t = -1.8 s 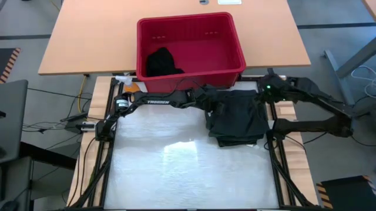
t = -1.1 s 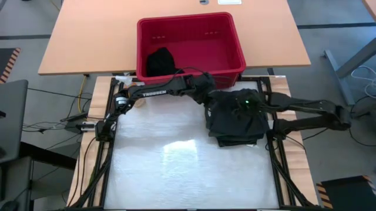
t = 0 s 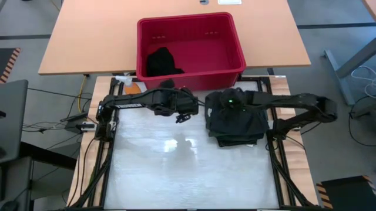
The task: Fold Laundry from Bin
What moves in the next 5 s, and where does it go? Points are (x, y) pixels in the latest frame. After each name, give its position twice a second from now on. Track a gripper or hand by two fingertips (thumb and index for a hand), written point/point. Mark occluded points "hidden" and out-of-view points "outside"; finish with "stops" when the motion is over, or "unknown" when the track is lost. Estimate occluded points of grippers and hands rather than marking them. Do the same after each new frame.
black t-shirt: (162, 64) (162, 64) (162, 64) (162, 64) (162, 64) (162, 64) (162, 64) (163, 56) (164, 48) (183, 47) (223, 113)
left gripper: (198, 104)/(196, 111) (173, 107)/(172, 115) (176, 110)/(172, 116) (179, 112)/(173, 118) (173, 105)/(174, 111) (150, 84)/(150, 91) (149, 76)/(148, 83) (149, 75)/(148, 82) (149, 74)/(148, 81) (146, 78)/(148, 84) (149, 93)/(150, 98)
right gripper: (220, 105)/(222, 110) (214, 103)/(216, 107) (222, 106)/(224, 110) (230, 109)/(231, 114) (216, 62)/(220, 68) (186, 52)/(187, 58) (173, 60)/(175, 66) (176, 45)/(178, 49) (179, 29)/(180, 32) (201, 22)/(201, 25) (245, 88)/(247, 91)
human hand: outside outside outside outside outside outside (191, 186)/(177, 189) (194, 189)/(181, 189) (198, 192)/(185, 189) (214, 207)/(207, 208) outside

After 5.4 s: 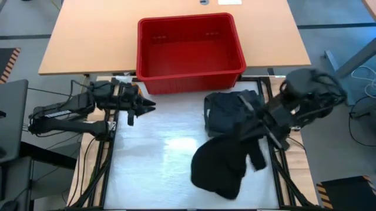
black t-shirt: (222, 164) (215, 165) (208, 166) (202, 166) (200, 163) (199, 161) (195, 162) (190, 167) (186, 167) (185, 161) (184, 151)
left gripper: (156, 104)/(156, 108) (163, 127)/(163, 132) (170, 149)/(171, 156) (175, 166)/(176, 174) (171, 160)/(173, 165) (168, 154)/(170, 157) (157, 150)/(158, 152) (142, 148)/(141, 150) (135, 141)/(134, 143) (130, 133)/(130, 136) (126, 127)/(126, 129)
right gripper: (240, 135)/(241, 137) (219, 136)/(221, 138) (199, 136)/(200, 140) (181, 136)/(183, 140) (178, 132)/(180, 137) (174, 128)/(176, 133) (182, 131)/(184, 136) (197, 138)/(201, 143) (211, 162)/(216, 168) (223, 159)/(228, 165) (235, 137)/(238, 141)

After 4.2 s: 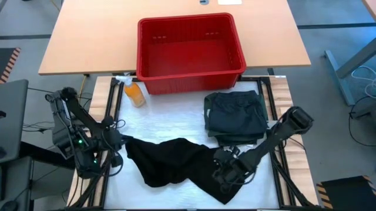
black t-shirt: (185, 167) (185, 157) (184, 147) (182, 141) (175, 156) (173, 170) (175, 171) (175, 171) (176, 166) (178, 159) (184, 153)
left gripper: (133, 137)/(132, 139) (129, 131)/(128, 133) (124, 125)/(124, 127) (121, 119)/(121, 122) (121, 119)/(121, 121) (122, 119)/(121, 122) (122, 122)/(121, 124) (122, 122)/(121, 125) (122, 122)/(121, 124) (122, 122)/(121, 124) (120, 131)/(120, 134)
right gripper: (216, 173)/(222, 179) (228, 150)/(232, 155) (240, 128)/(242, 132) (245, 121)/(245, 123) (223, 168)/(225, 171) (216, 181)/(219, 186) (223, 162)/(227, 168) (225, 155)/(228, 160) (231, 152)/(233, 156) (239, 152)/(240, 155) (247, 150)/(247, 152)

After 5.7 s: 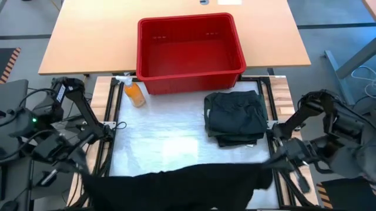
black t-shirt: (176, 190) (176, 171) (169, 164) (173, 196) (180, 192) (184, 184) (188, 176) (187, 172) (186, 168) stops
left gripper: (87, 172)/(85, 174) (85, 168)/(83, 170) (62, 182)/(60, 183) (49, 202)/(46, 203) (71, 187)/(69, 189) (98, 166)/(96, 168) (119, 149)/(118, 151) (119, 149)/(118, 152) (118, 150)/(117, 152) (118, 150)/(116, 154) (125, 163)/(120, 170)
right gripper: (263, 165)/(264, 167) (253, 161)/(254, 163) (254, 174)/(256, 176) (270, 182)/(272, 184) (259, 170)/(261, 172) (244, 155)/(245, 158) (231, 141)/(232, 143) (229, 127)/(230, 129) (227, 112)/(229, 115) (228, 111)/(230, 117) (236, 138)/(239, 145)

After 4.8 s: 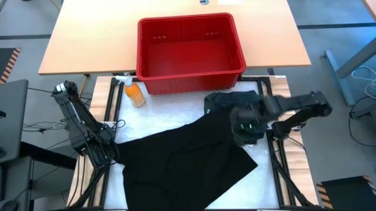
black t-shirt: (185, 166) (185, 166) (185, 166) (185, 166) (185, 166) (185, 166) (185, 166) (186, 167) (183, 168) (179, 165) (176, 160)
left gripper: (119, 149)/(115, 156) (134, 183)/(129, 190) (143, 210)/(135, 210) (139, 209)/(132, 210) (136, 208)/(130, 210) (135, 207)/(130, 209) (133, 206)/(131, 208) (132, 202)/(131, 204) (124, 196)/(123, 198) (120, 189)/(119, 191) (116, 182)/(116, 184)
right gripper: (231, 122)/(234, 129) (243, 162)/(246, 170) (240, 175)/(244, 181) (242, 168)/(248, 173) (244, 166)/(249, 170) (244, 167)/(248, 170) (245, 167)/(247, 169) (250, 172)/(251, 175) (251, 174)/(252, 176) (245, 157)/(247, 159) (238, 135)/(240, 138)

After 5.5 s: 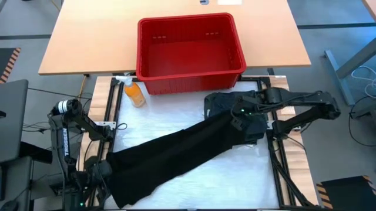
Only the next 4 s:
left gripper: (113, 175)/(113, 177) (112, 169)/(112, 173) (109, 166)/(110, 174) (122, 168)/(122, 176) (125, 171)/(123, 180) (123, 172)/(121, 179) (122, 173)/(120, 178) (128, 164)/(126, 166) (128, 161)/(127, 164)
right gripper: (231, 114)/(233, 116) (224, 109)/(226, 114) (223, 107)/(226, 115) (219, 154)/(214, 162) (215, 165)/(212, 173) (214, 166)/(212, 174) (214, 167)/(212, 175) (213, 165)/(211, 172) (213, 168)/(211, 176)

